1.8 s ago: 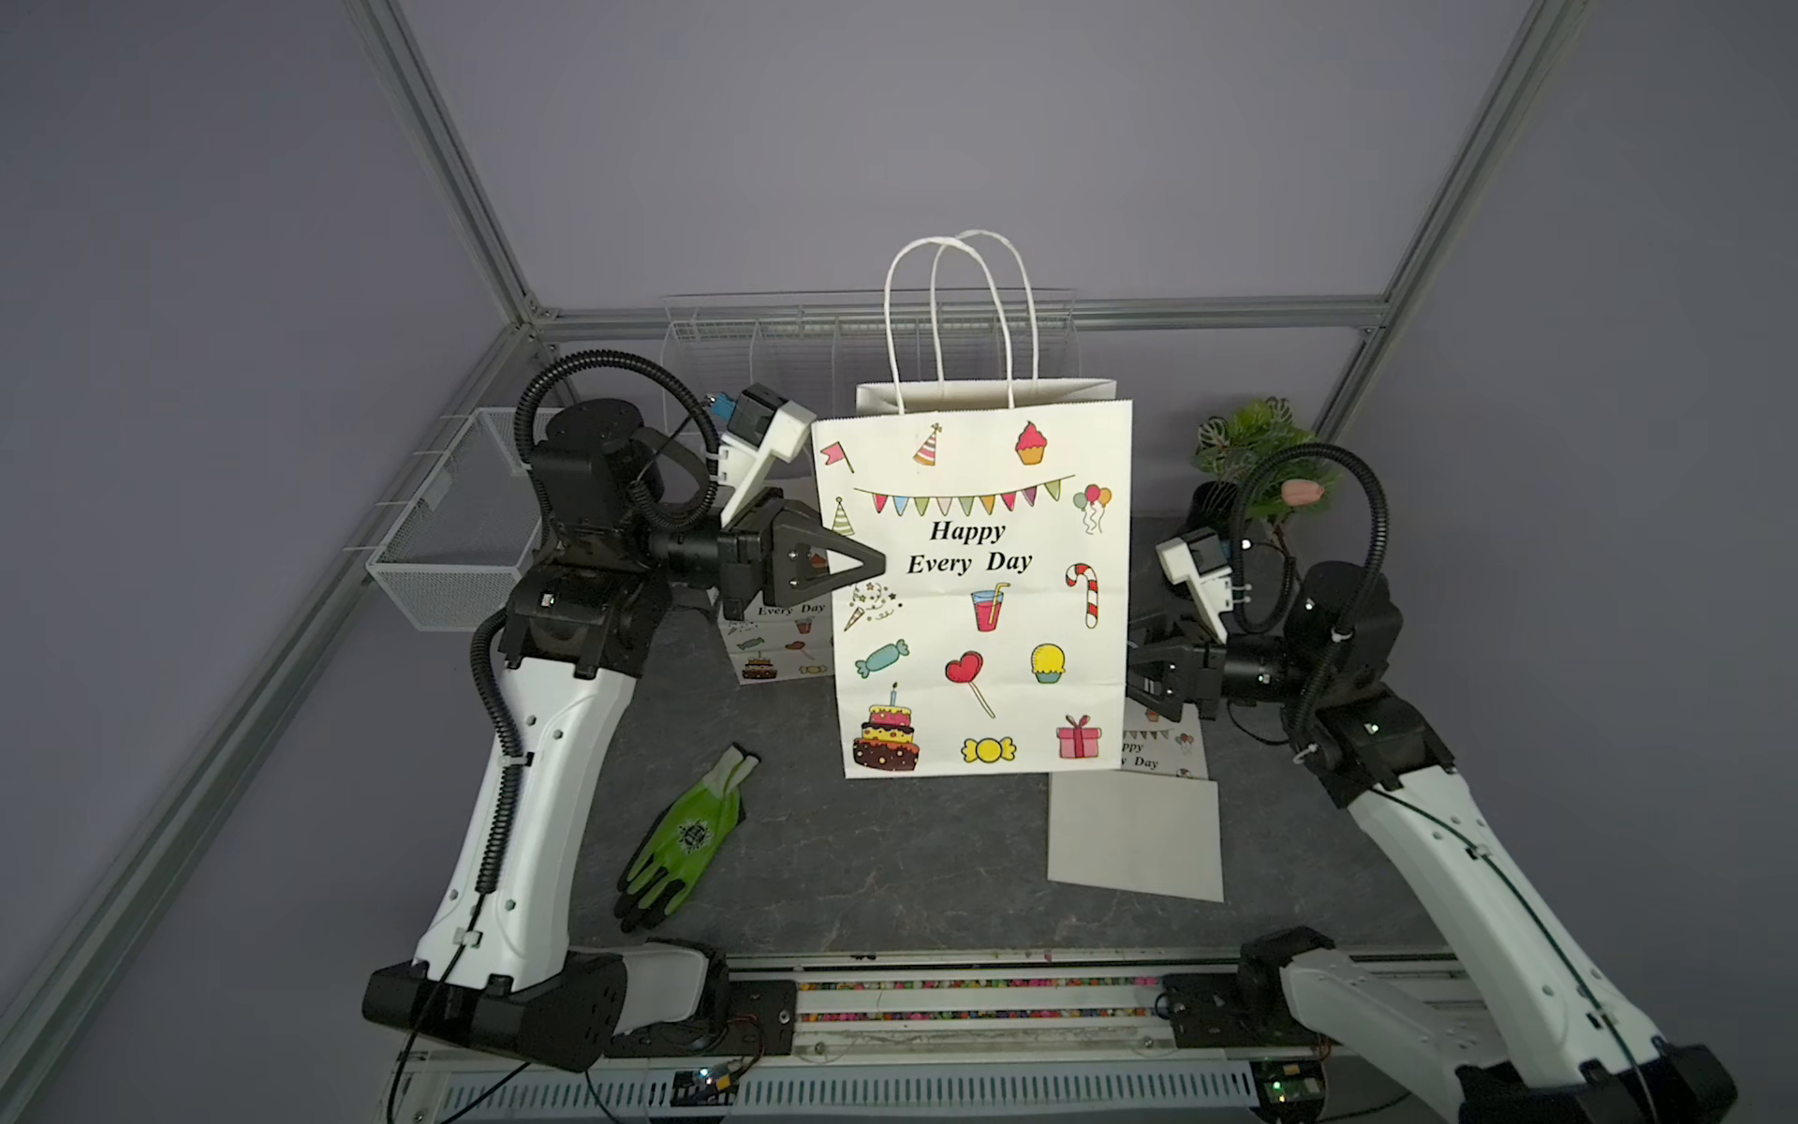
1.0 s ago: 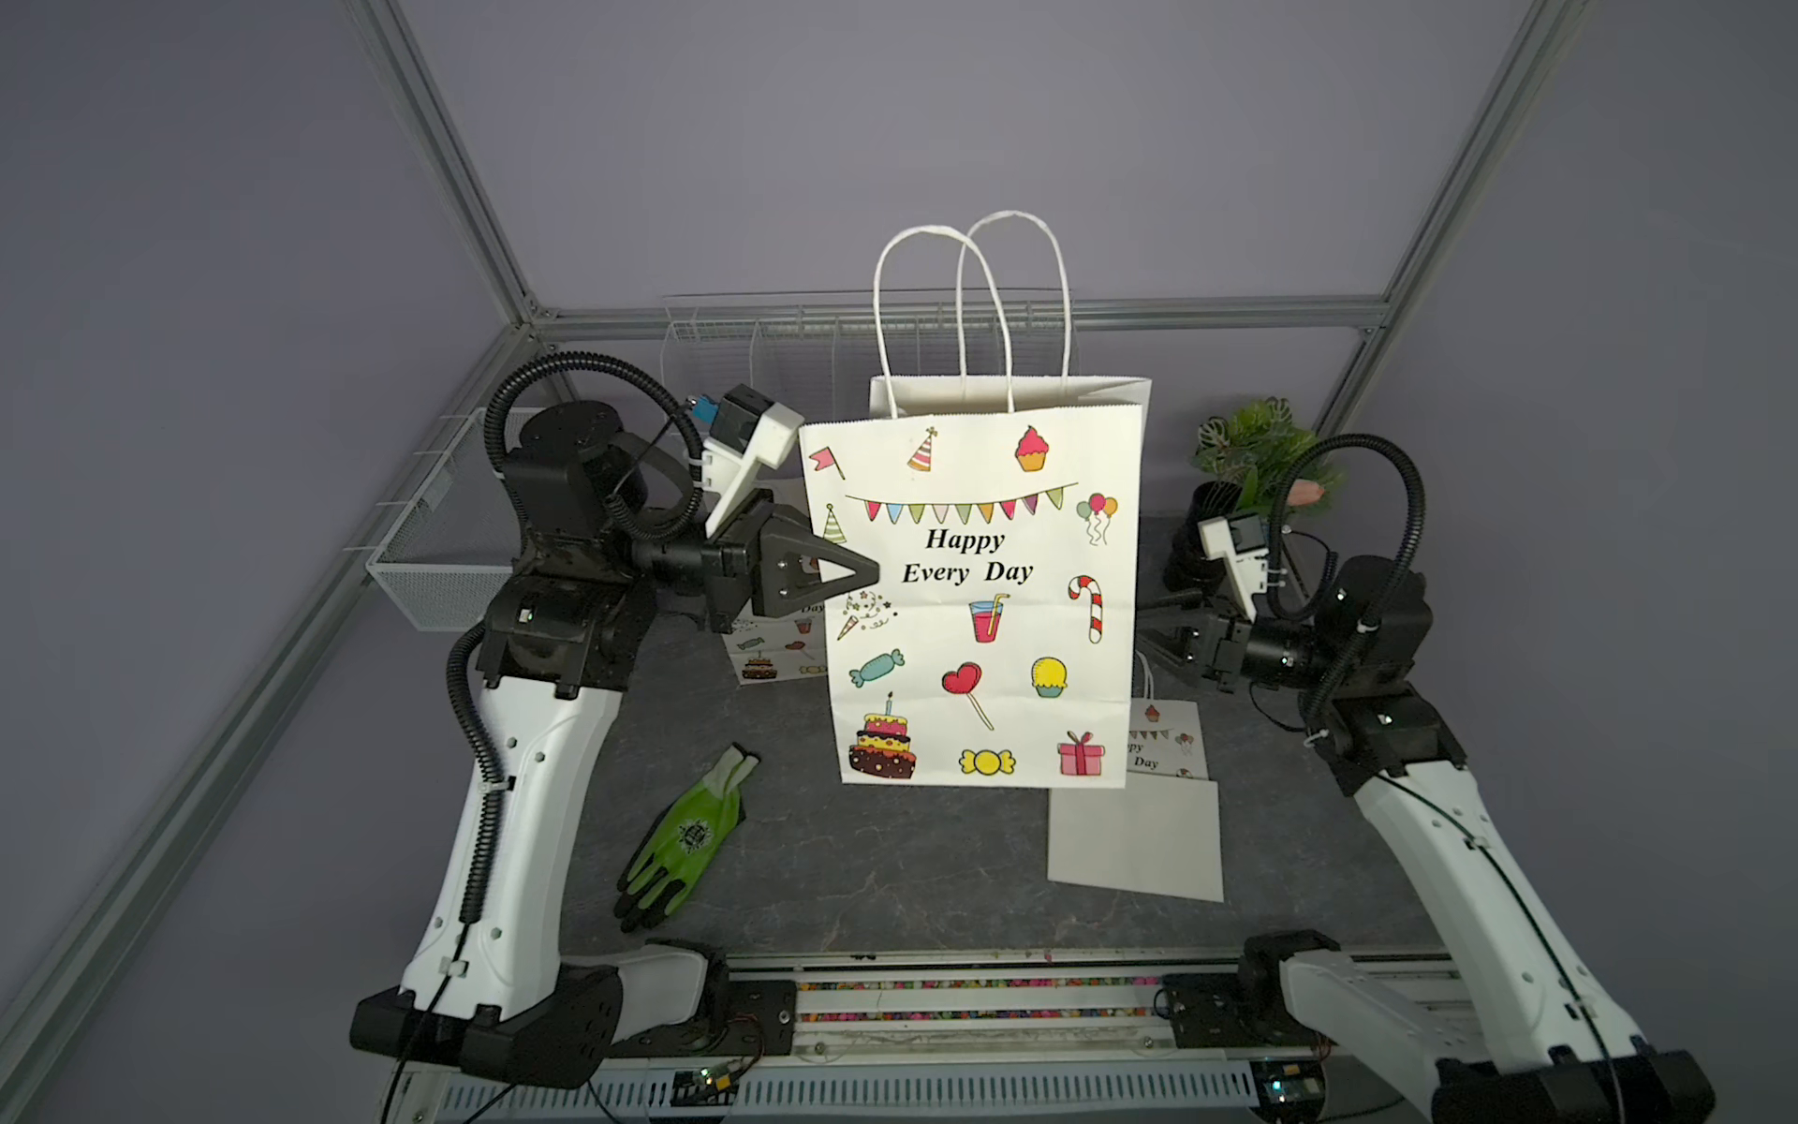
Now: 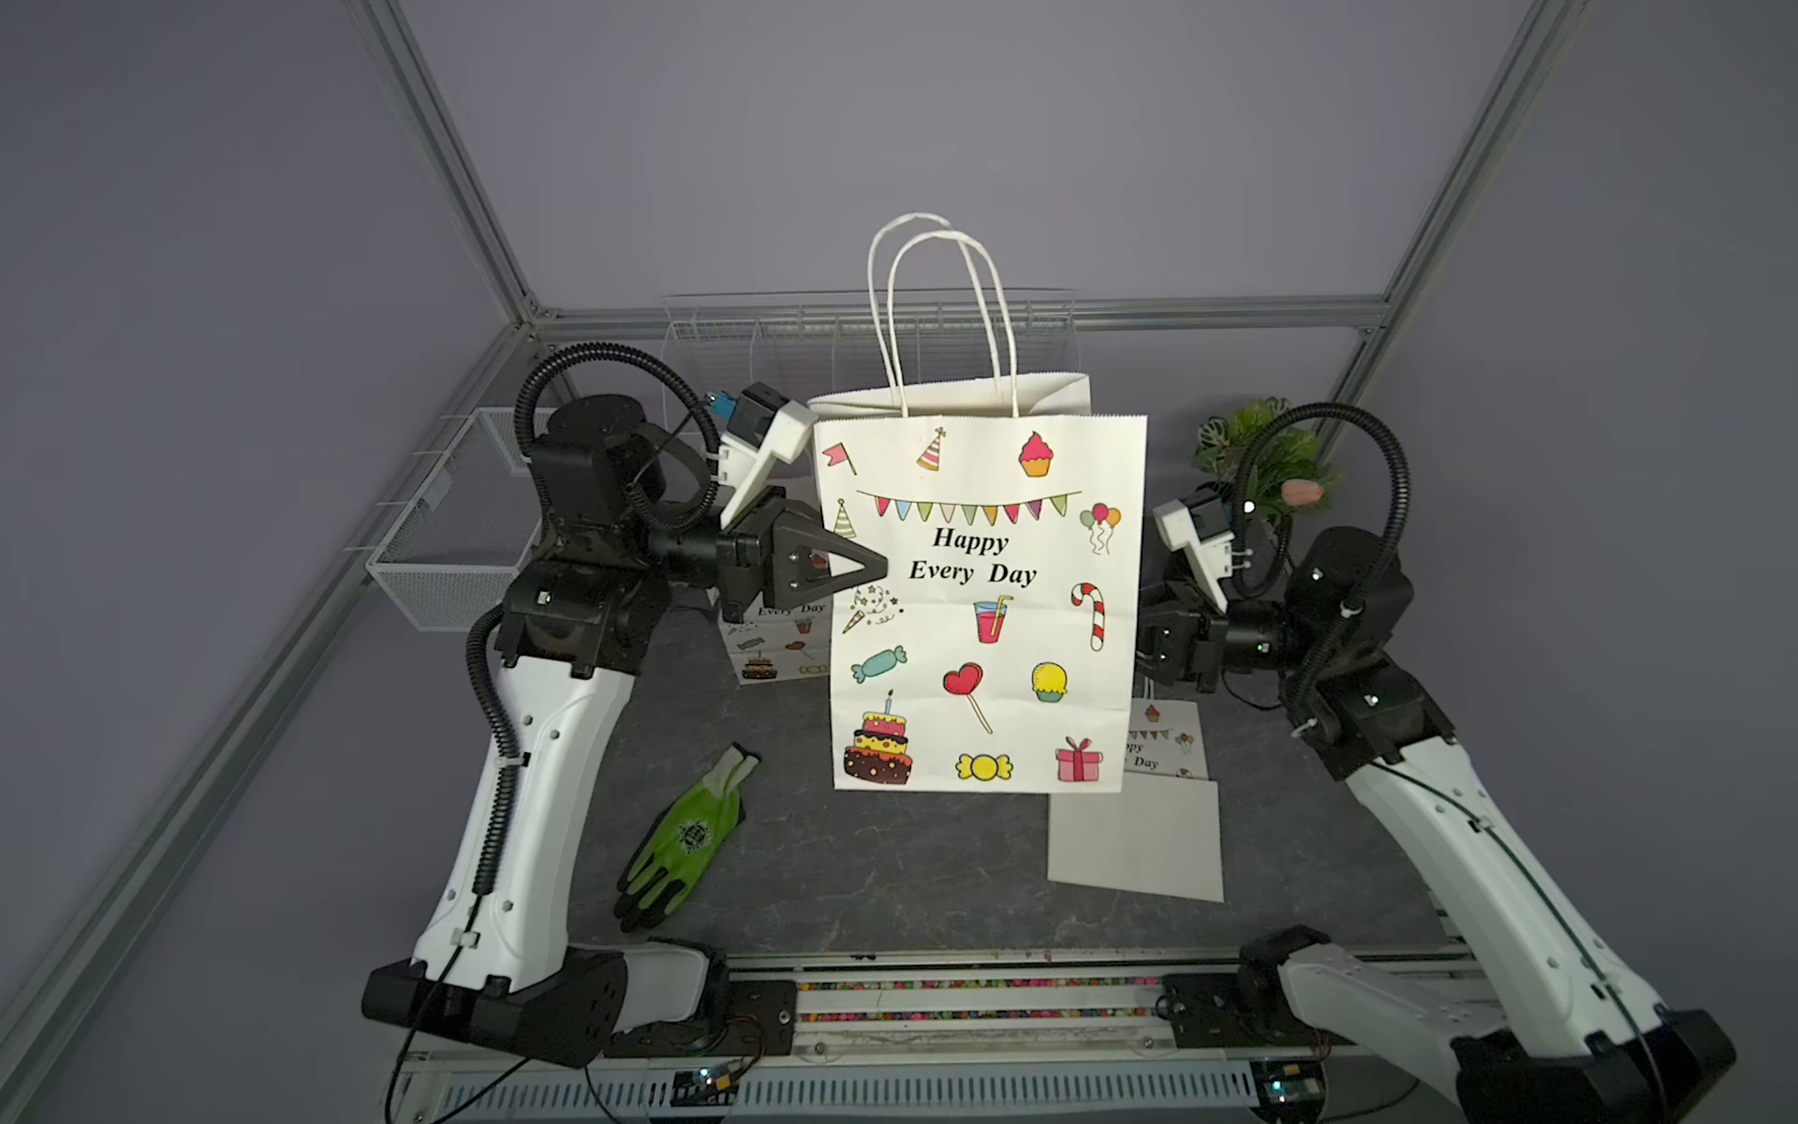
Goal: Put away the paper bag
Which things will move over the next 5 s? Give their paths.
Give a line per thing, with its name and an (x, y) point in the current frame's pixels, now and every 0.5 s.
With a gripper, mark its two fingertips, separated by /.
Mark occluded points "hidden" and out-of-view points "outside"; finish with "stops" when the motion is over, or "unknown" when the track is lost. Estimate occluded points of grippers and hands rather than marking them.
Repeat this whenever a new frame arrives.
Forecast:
robot's right gripper: (1080, 633)/(1074, 619) (1089, 642)/(1079, 622) (1092, 628)/(1091, 623) (1105, 644)/(1091, 603) (1123, 650)/(1098, 605) (1088, 647)/(1082, 617) (1080, 612)/(1086, 591) (1076, 578)/(1077, 575) (1115, 653)/(1138, 614) (1136, 665)/(1154, 624) (1131, 668)/(1149, 628)

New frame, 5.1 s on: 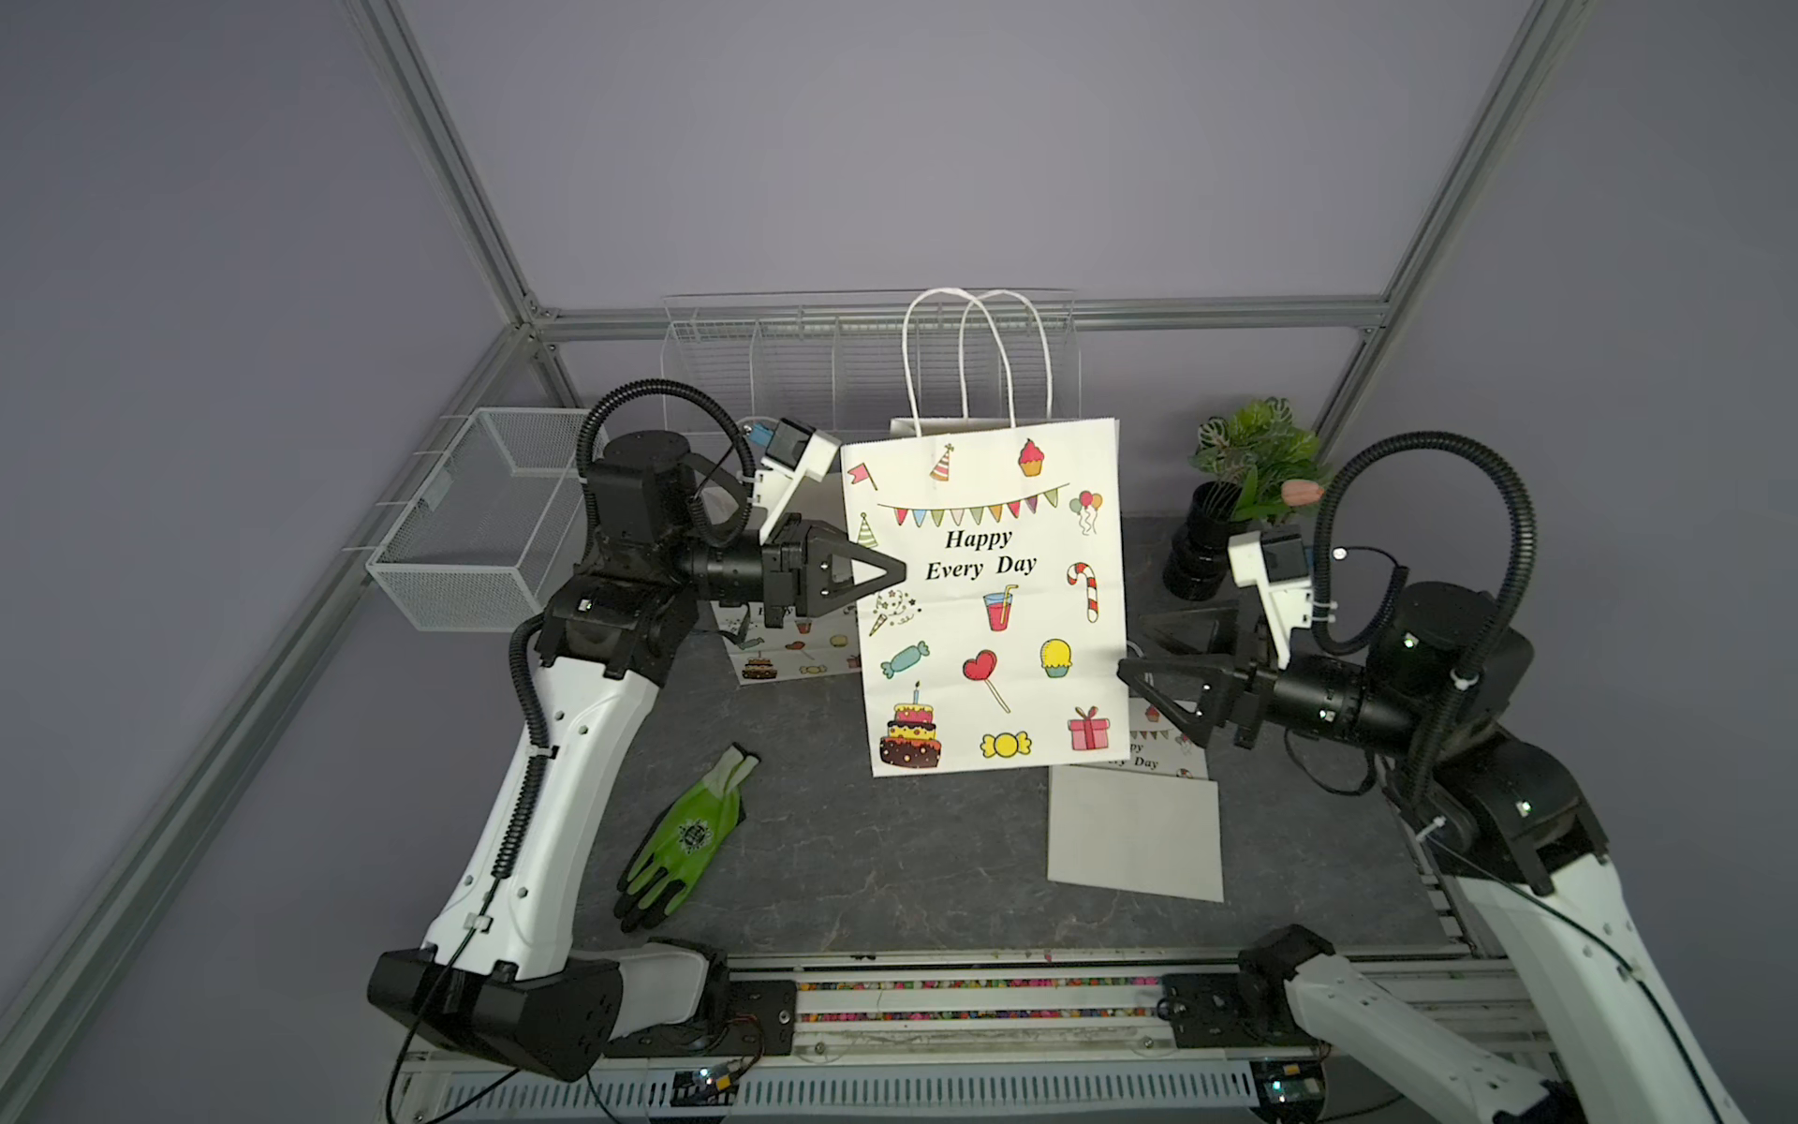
robot's right gripper: (1119, 664)/(1137, 628) (1066, 657)/(1080, 625) (1050, 646)/(1055, 637) (1094, 651)/(1120, 610) (1153, 538)/(1150, 524) (1136, 578)/(1110, 543) (1143, 566)/(1127, 539) (1127, 575)/(1110, 549) (1121, 572)/(1101, 546) (1139, 622)/(1104, 572) (1112, 601)/(1090, 559)

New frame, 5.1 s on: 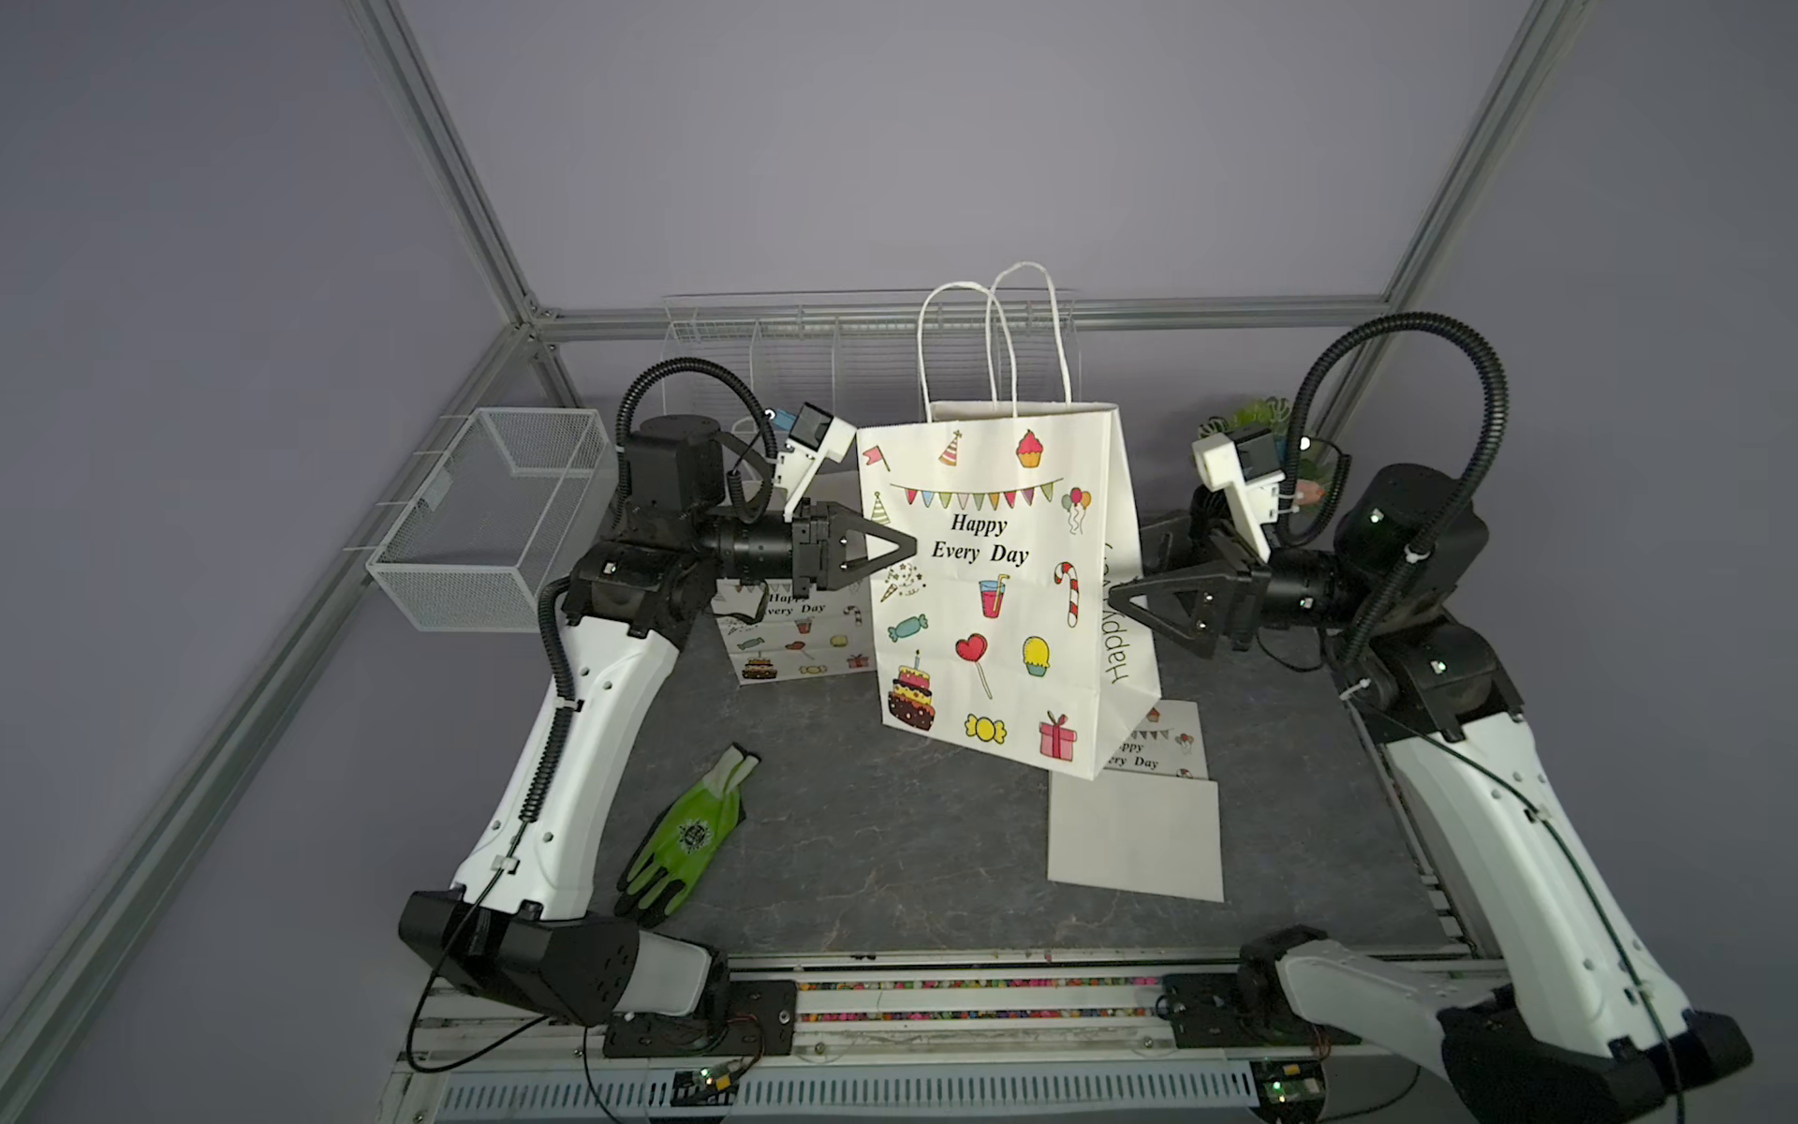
white Happy Every Day paper bag: (1006, 579) (1011, 579) (1006, 580) (1007, 577) (1018, 575) (1035, 555) (1037, 536) (1032, 520) (1031, 550) (1019, 560) (1015, 567)
robot's left gripper: (914, 547)/(914, 547) (930, 548)/(930, 548) (927, 546)/(927, 546) (928, 543)/(928, 543) (927, 545)/(936, 550) (871, 554)/(914, 576) (901, 567)/(921, 599) (870, 548)/(907, 582) (844, 551)/(881, 594) (900, 553)/(913, 589) (919, 585)/(920, 589)
robot's right gripper: (1107, 593)/(1091, 555) (1062, 572)/(1074, 546) (1063, 568)/(1072, 558) (1054, 573)/(1071, 559) (1068, 566)/(1069, 566) (1115, 529)/(1115, 529) (1094, 518)/(1093, 518) (1102, 518)/(1100, 517) (1099, 520)/(1098, 519) (1086, 532)/(1085, 531) (1080, 534)/(1072, 530)

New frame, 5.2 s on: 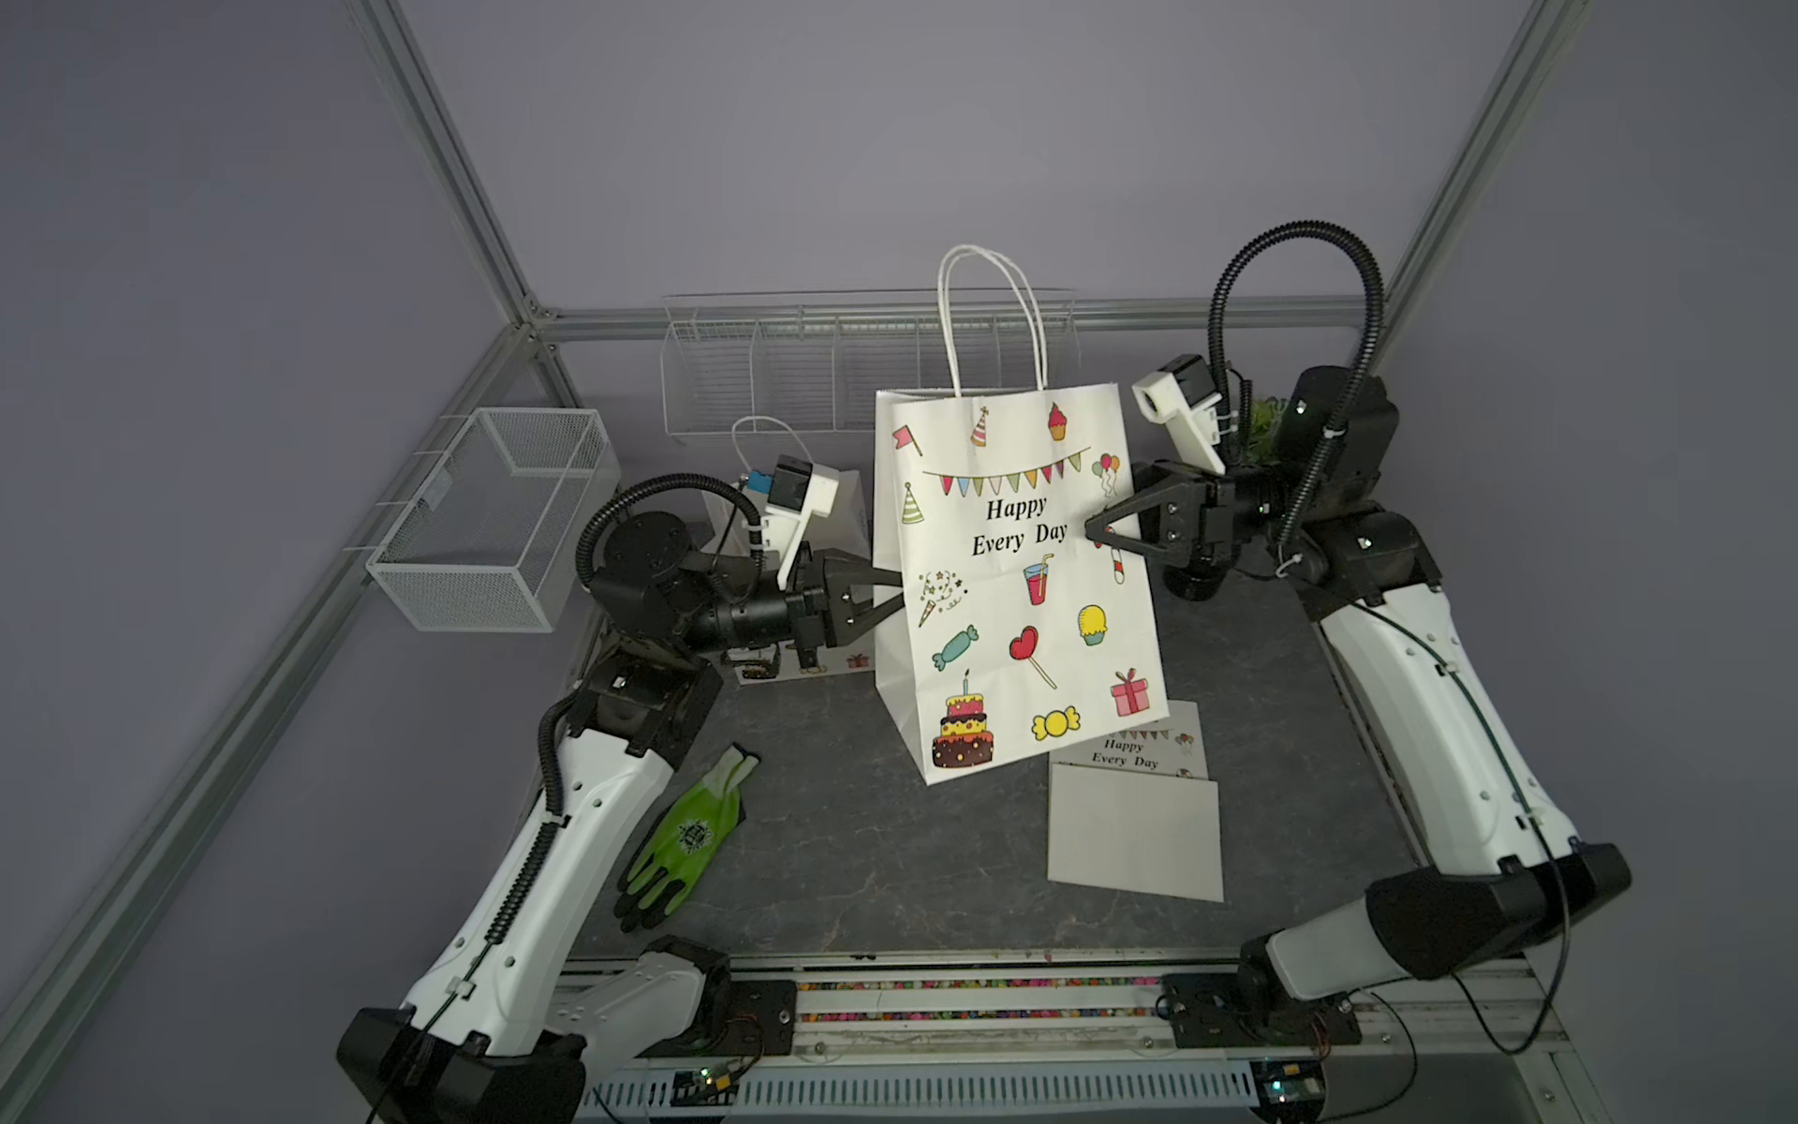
white Happy Every Day paper bag: (1017, 570) (1059, 632) (1059, 632) (1059, 633) (1058, 623) (1055, 600) (1052, 589) (1052, 591) (1055, 611) (1056, 634) (1052, 647)
robot's left gripper: (920, 586)/(920, 586) (954, 638)/(954, 638) (960, 647)/(960, 647) (960, 633)/(960, 640) (883, 555)/(906, 603) (901, 574)/(909, 646) (962, 587)/(978, 634) (971, 572)/(975, 579) (929, 527)/(980, 581) (960, 535)/(980, 587) (962, 570)/(964, 580)
robot's right gripper: (1083, 530)/(1066, 521) (1106, 523)/(1070, 493) (1104, 534)/(1089, 521) (1112, 550)/(1108, 546) (1116, 537)/(1115, 536) (1107, 510)/(1106, 509) (1105, 499)/(1103, 497) (1098, 521)/(1095, 517) (1108, 536)/(1105, 532) (1104, 556)/(1100, 552) (1102, 557)/(1098, 553)

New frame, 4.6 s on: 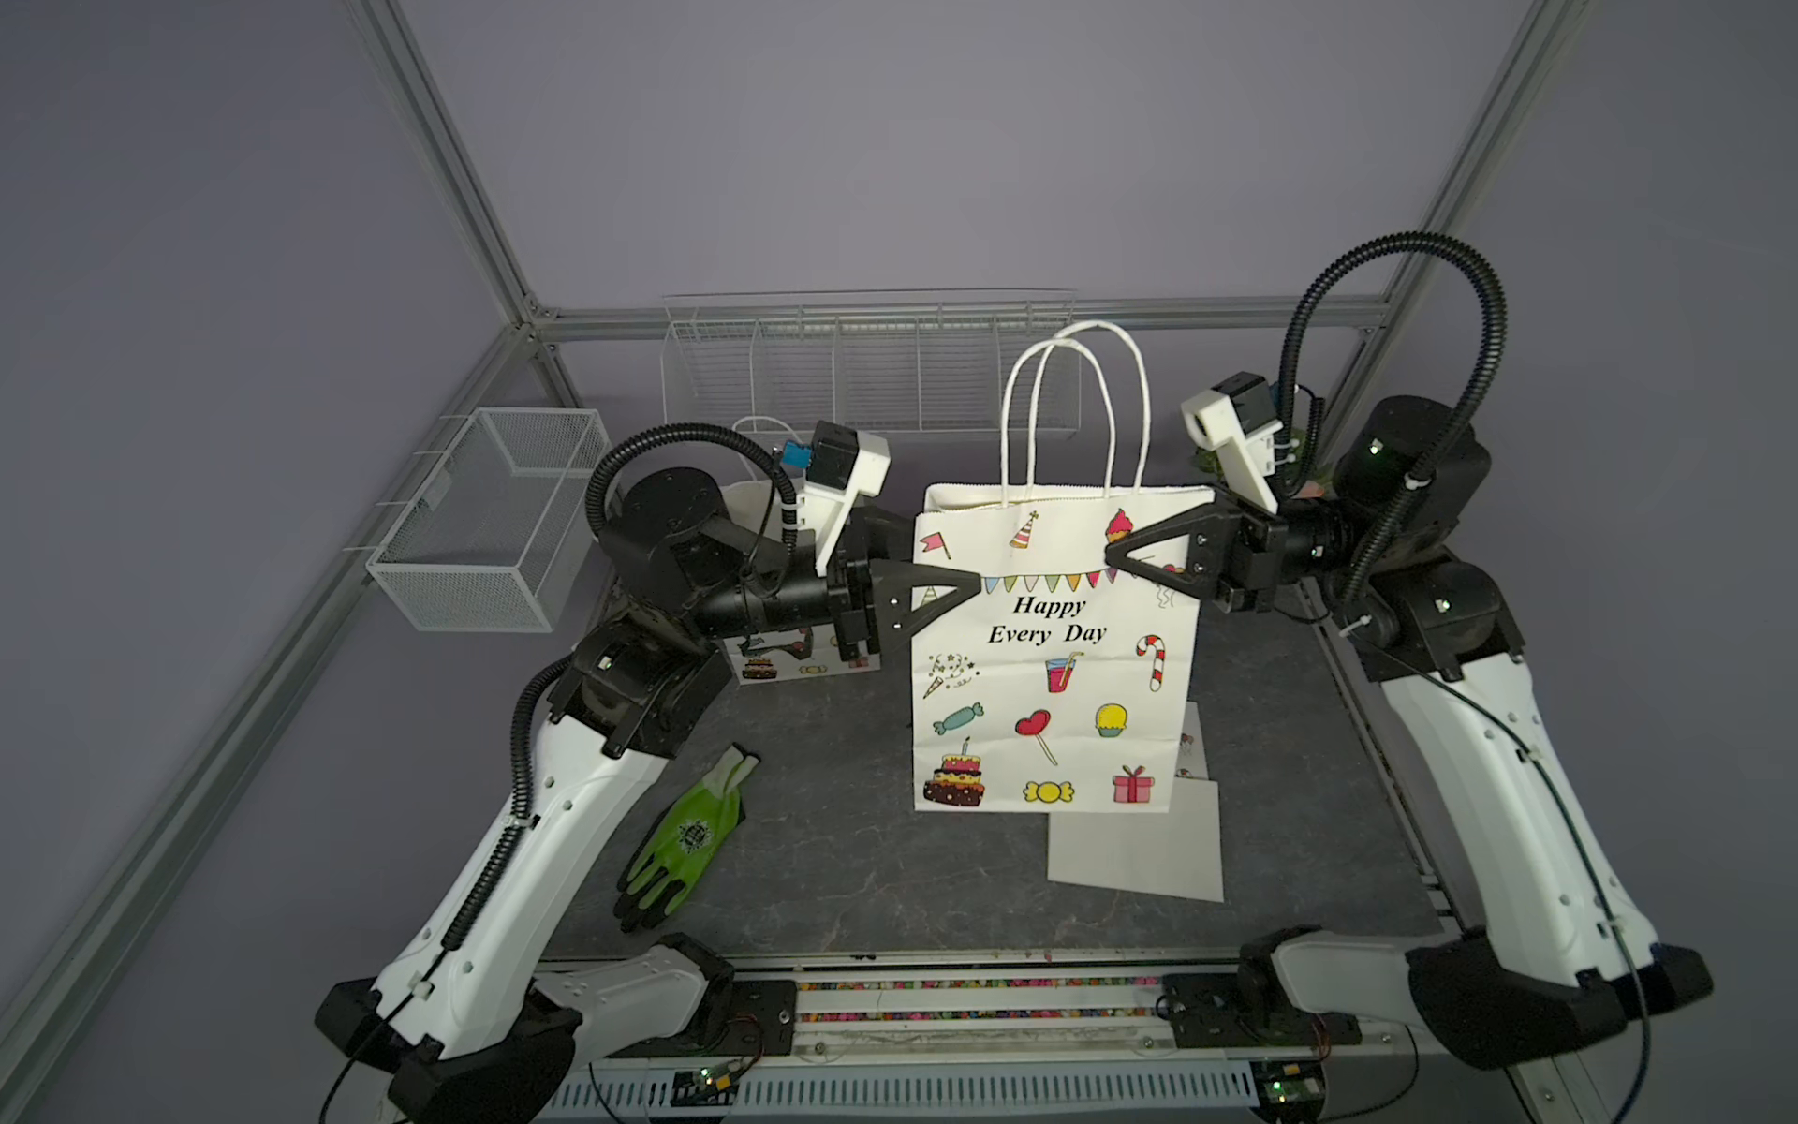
white Happy Every Day paper bag: (1056, 638) (1051, 649) (1045, 641) (1041, 627) (1027, 618) (1020, 620) (1020, 618) (1033, 597) (1028, 500) (994, 492) (983, 500)
robot's left gripper: (966, 547)/(977, 584) (957, 559)/(965, 591) (959, 567)/(960, 568) (944, 543)/(944, 544) (935, 537)/(935, 538) (927, 531)/(927, 531) (921, 531)/(923, 536) (903, 548)/(922, 598) (873, 567)/(901, 633) (826, 506)/(859, 547) (854, 523)/(868, 556)
robot's right gripper: (1104, 557)/(1100, 554) (1102, 557)/(1098, 553) (1099, 555)/(1096, 552) (1111, 617)/(1086, 584) (1088, 639)/(1078, 616) (1087, 650)/(1082, 628) (1087, 640)/(1087, 638) (1101, 624)/(1100, 623) (1100, 520)/(1099, 519) (1060, 496)/(1059, 496) (1053, 505)/(1052, 504)

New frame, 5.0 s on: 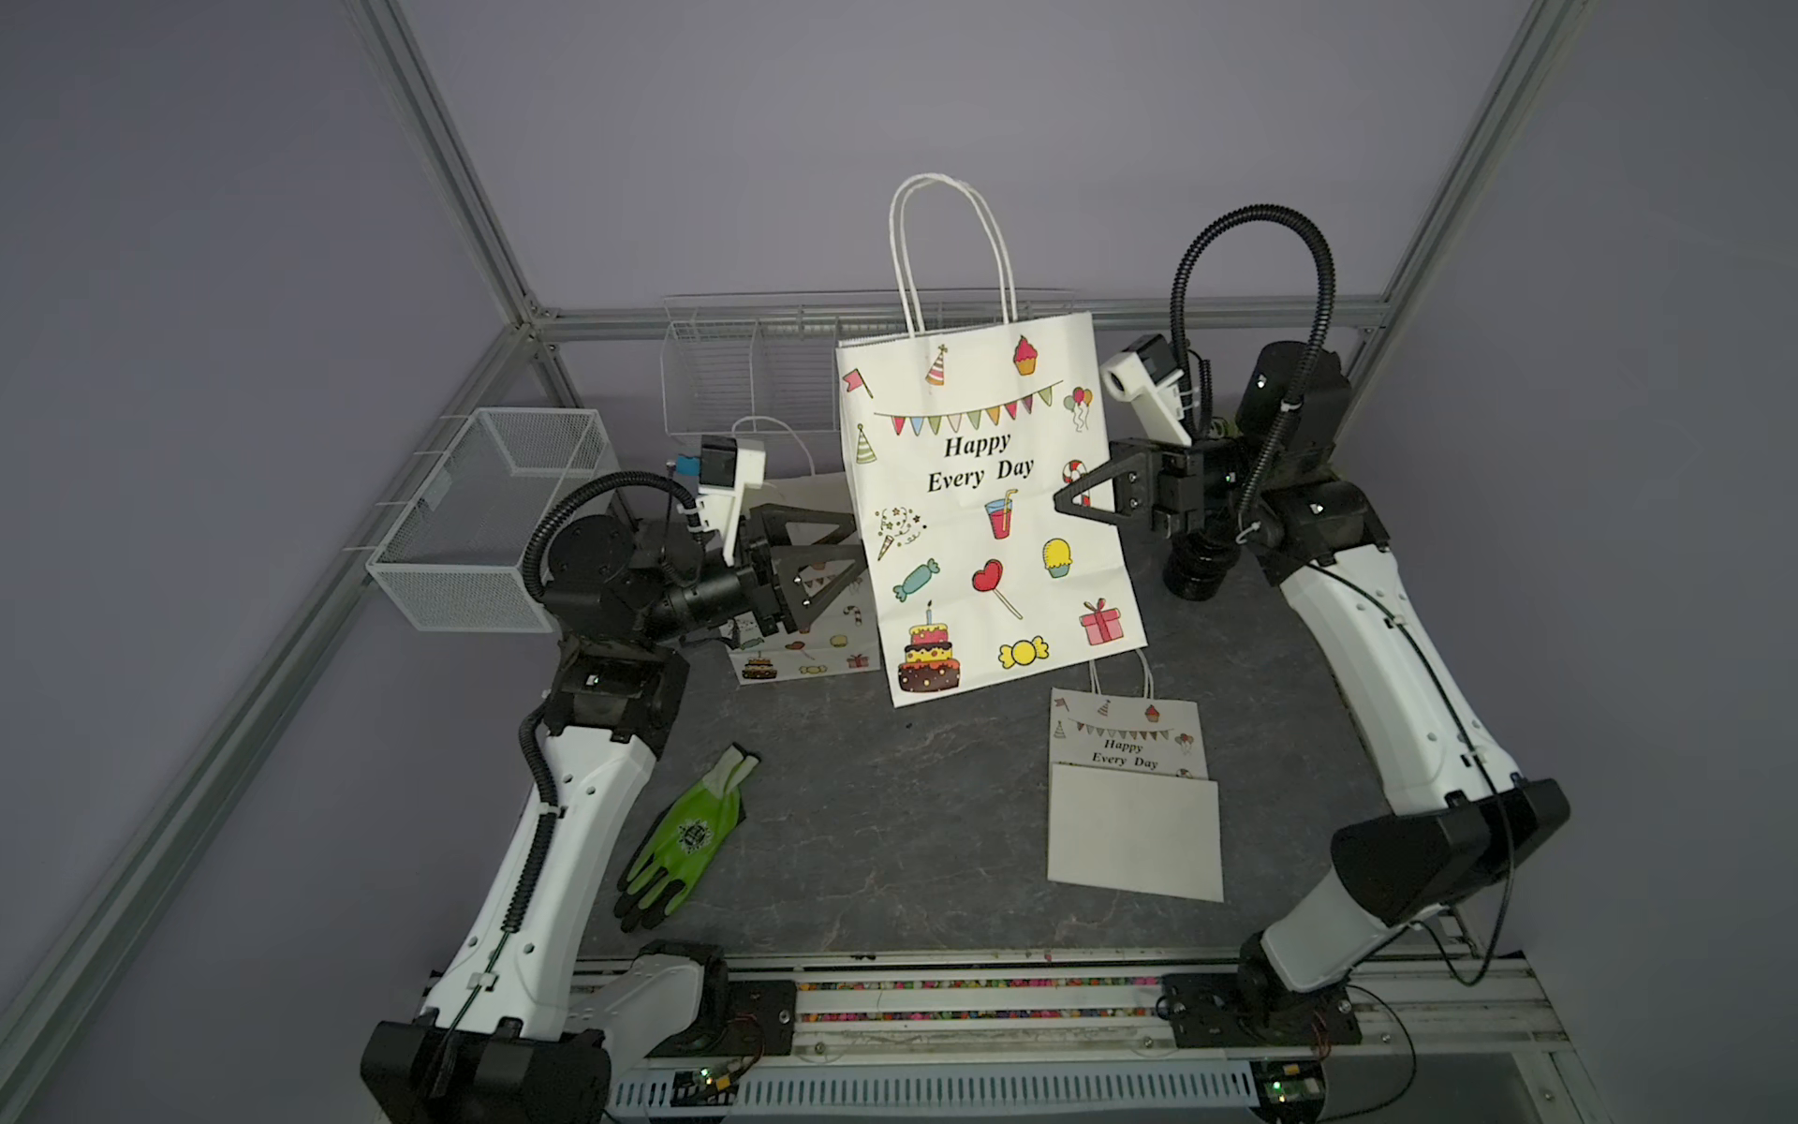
white Happy Every Day paper bag: (983, 500) (980, 503) (983, 500) (986, 503) (1006, 514) (1006, 509) (1014, 517) (1020, 520) (1025, 524) (1035, 539) (1055, 537)
robot's left gripper: (854, 523)/(868, 556) (884, 549)/(886, 557) (885, 553)/(885, 553) (889, 550)/(889, 551) (833, 505)/(871, 544) (854, 520)/(880, 549) (919, 558)/(932, 570) (948, 580)/(948, 580) (948, 581)/(948, 581) (946, 580)/(956, 594) (838, 501)/(870, 531)
robot's right gripper: (1053, 505)/(1052, 504) (1050, 507)/(1049, 507) (1056, 507)/(1037, 503) (1055, 509)/(1054, 509) (1063, 514)/(1062, 514) (1068, 516)/(1067, 516) (1076, 533)/(1076, 532) (1083, 538)/(1083, 537) (1083, 582)/(1077, 560) (1079, 579)/(1079, 578) (1105, 571)/(1105, 570)

